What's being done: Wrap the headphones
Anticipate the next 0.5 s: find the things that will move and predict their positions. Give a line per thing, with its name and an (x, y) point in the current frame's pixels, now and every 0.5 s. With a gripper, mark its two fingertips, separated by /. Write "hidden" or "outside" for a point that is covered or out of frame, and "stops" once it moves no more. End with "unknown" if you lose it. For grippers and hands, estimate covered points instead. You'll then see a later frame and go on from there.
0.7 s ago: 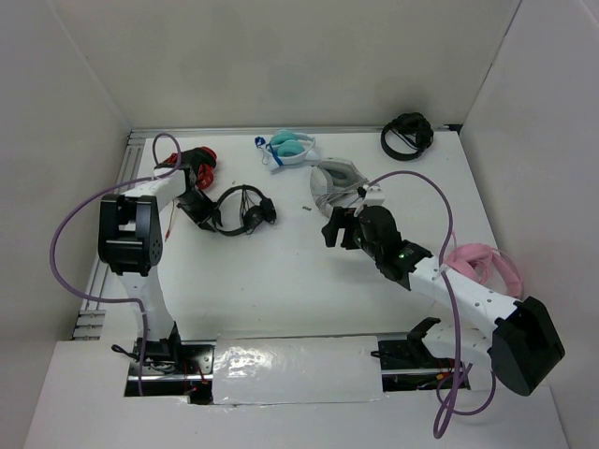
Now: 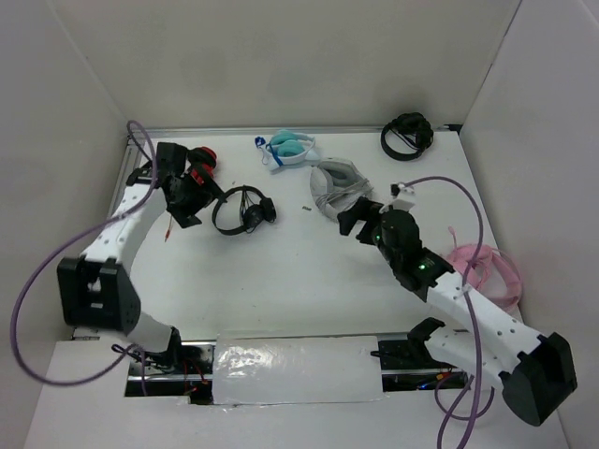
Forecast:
robot's left gripper: (201, 221)/(225, 201) (190, 250)/(213, 229)
robot's right gripper: (340, 214)/(368, 220) (415, 213)/(438, 239)

